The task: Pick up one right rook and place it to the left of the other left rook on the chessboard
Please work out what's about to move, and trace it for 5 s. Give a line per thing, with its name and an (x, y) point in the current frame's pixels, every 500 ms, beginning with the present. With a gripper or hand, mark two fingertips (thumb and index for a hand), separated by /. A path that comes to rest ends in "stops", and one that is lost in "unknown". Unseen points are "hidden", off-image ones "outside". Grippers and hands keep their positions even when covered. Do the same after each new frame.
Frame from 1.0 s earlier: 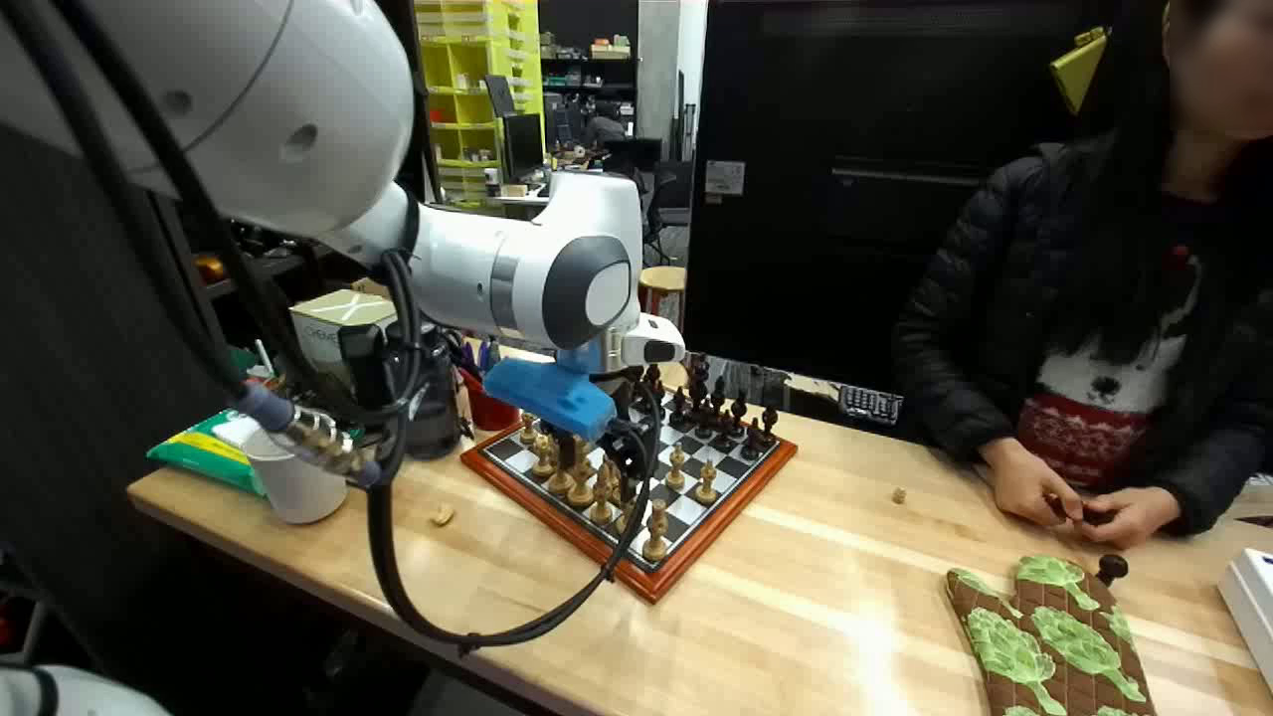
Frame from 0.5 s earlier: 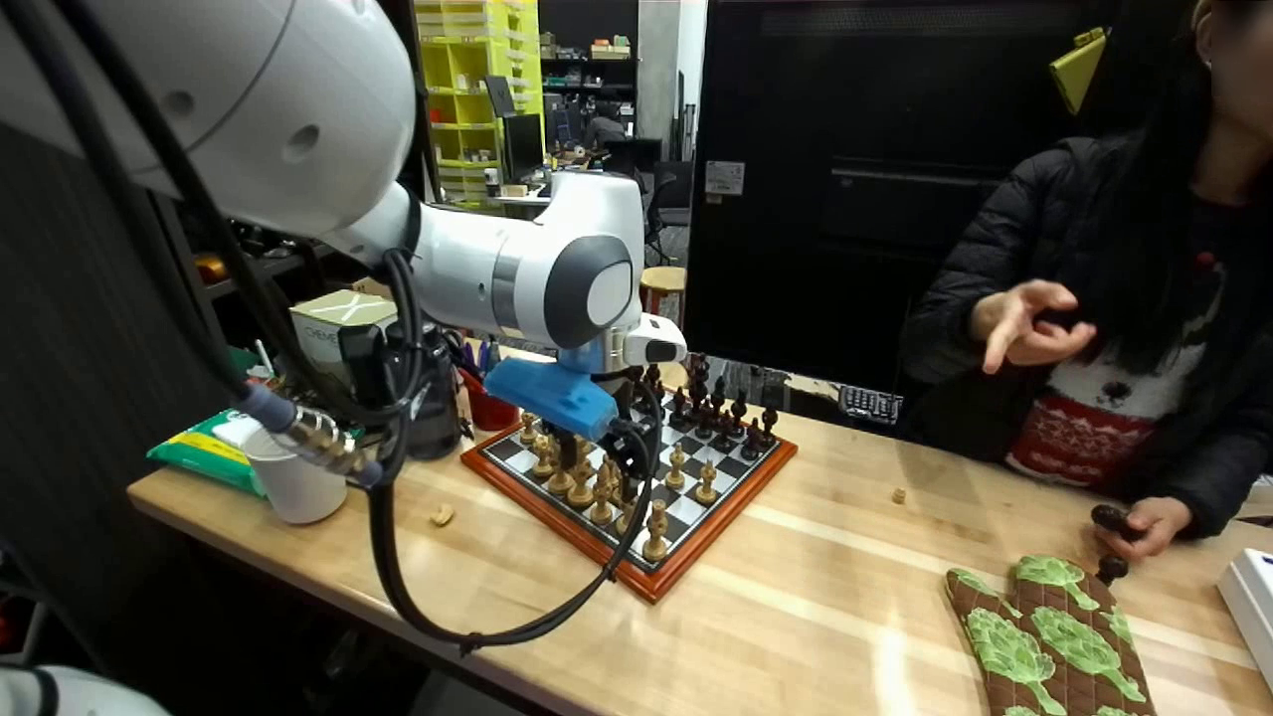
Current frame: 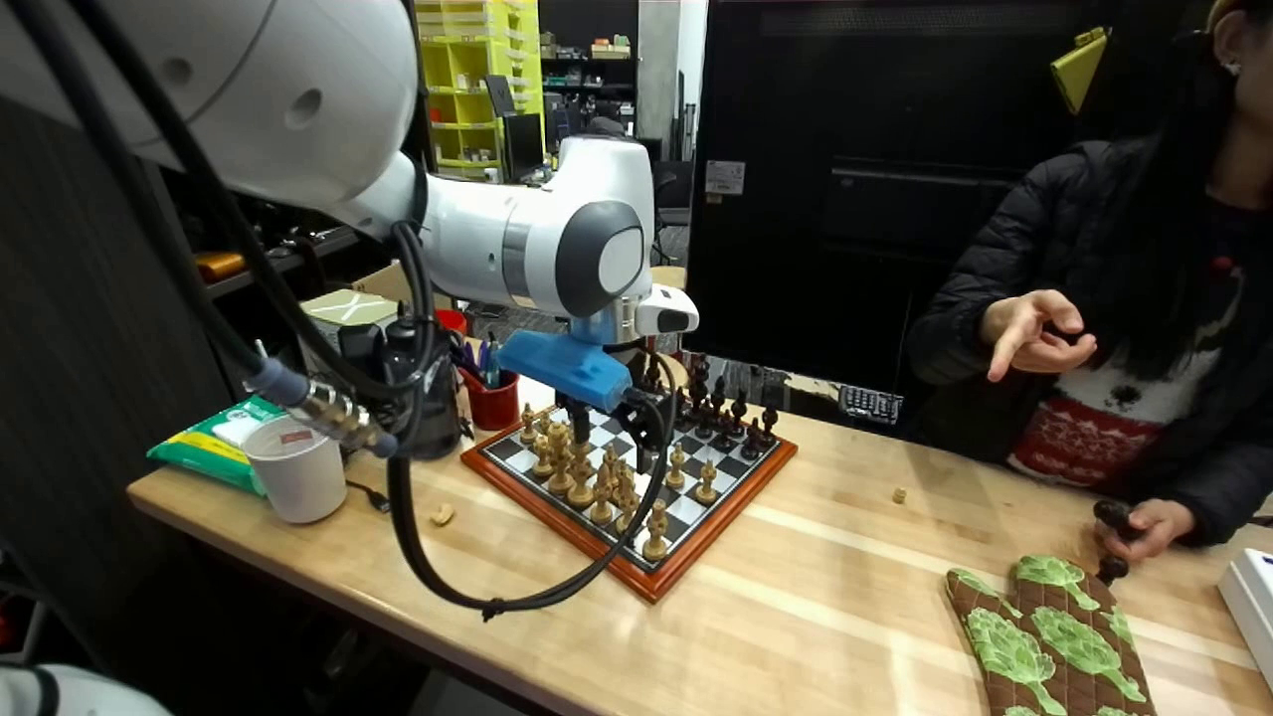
light wooden chess piece: (658, 509) (658, 509) (658, 509) (658, 509) (658, 509) (658, 509) (658, 509) (658, 508) (658, 507) (653, 491) (646, 469)
black chess piece: (1118, 521) (1118, 523) (1117, 522) (1115, 522) (1111, 523) (1053, 503) (1043, 496) (1067, 500) (1091, 504) stops
hand on the left: (1080, 328)/(993, 380) (1068, 356)/(993, 408) (1051, 385)/(986, 437) (1027, 420)/(976, 466) (995, 470)/(969, 497) (977, 504)/(958, 526) (1017, 487)/(999, 521) (1085, 446)/(1064, 499) (1152, 406)/(1130, 477) (1162, 397)/(1135, 469) (1152, 398)/(1118, 466)
hand on the right: (1132, 519)/(1106, 537) (1132, 521)/(1106, 537) (1130, 520)/(1105, 536) (1126, 520)/(1103, 538) (1119, 522)/(1101, 547) (1051, 494)/(1032, 516) (1040, 488)/(1019, 507) (1070, 498)/(1047, 516) (1100, 508)/(1075, 525) (1109, 512)/(1083, 527) (1110, 513)/(1084, 527)
gripper: (643, 471)/(586, 445) (677, 445)/(622, 418) (690, 471)/(637, 443) (686, 490)/(635, 460) (680, 496)/(630, 465) (677, 489)/(628, 459) (667, 494)/(620, 461) (667, 496)/(621, 462) (655, 494)/(629, 474) (647, 492)/(636, 483) (655, 469)/(642, 463)

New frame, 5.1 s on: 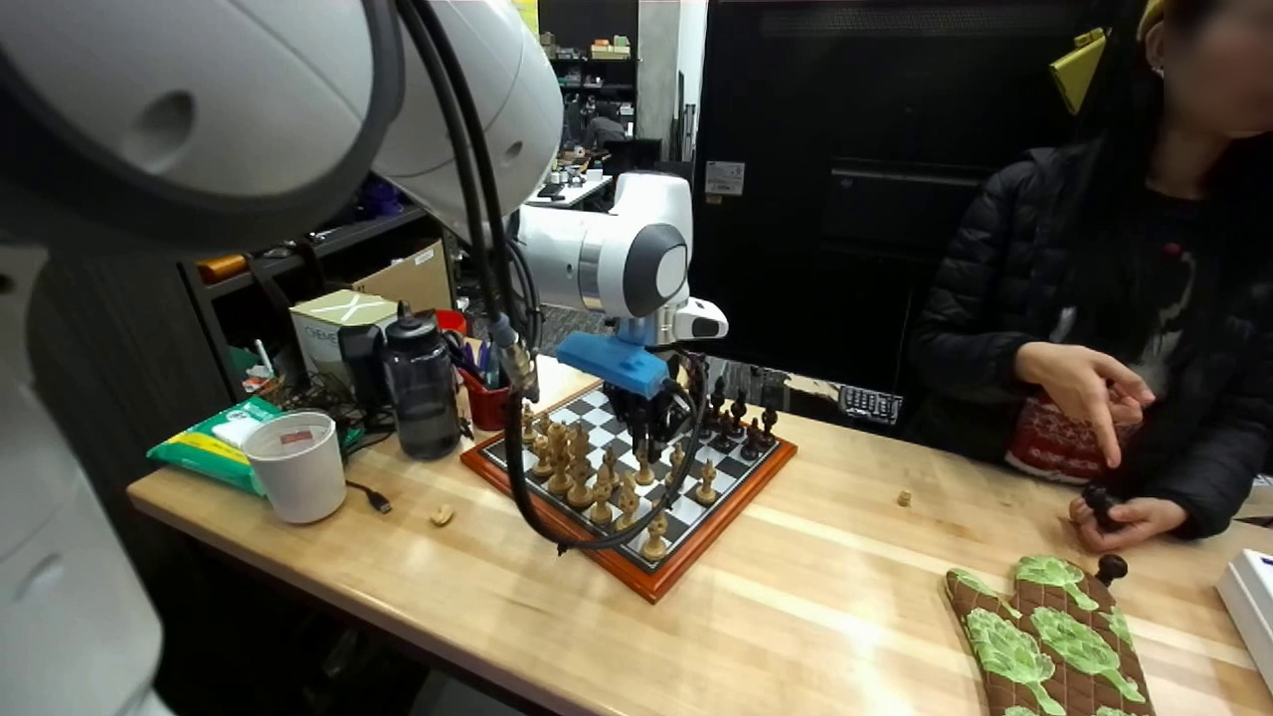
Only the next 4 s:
black chess piece: (1102, 505) (1090, 508) (1079, 508) (1076, 506) (1069, 502) (1063, 497) stops
hand on the left: (1150, 398)/(1114, 465) (1114, 452)/(1110, 494) (1069, 499)/(1052, 518) (1066, 505)/(1048, 519) (1071, 504)/(1052, 518) (1076, 503)/(1056, 517) (1074, 500)/(1056, 515) stops
hand on the right: (1110, 513)/(1084, 527) (1097, 507)/(1079, 526) (1076, 497)/(1070, 523) (1071, 492)/(1066, 518) (1068, 487)/(1067, 515) (1064, 482)/(1068, 511) stops
gripper: (654, 461)/(641, 455) (652, 443)/(639, 437) (656, 444)/(643, 439) (659, 444)/(646, 438) (664, 446)/(651, 441) (677, 451)/(648, 439) (690, 449)/(639, 430) (686, 445)/(644, 429) (683, 424)/(643, 411)

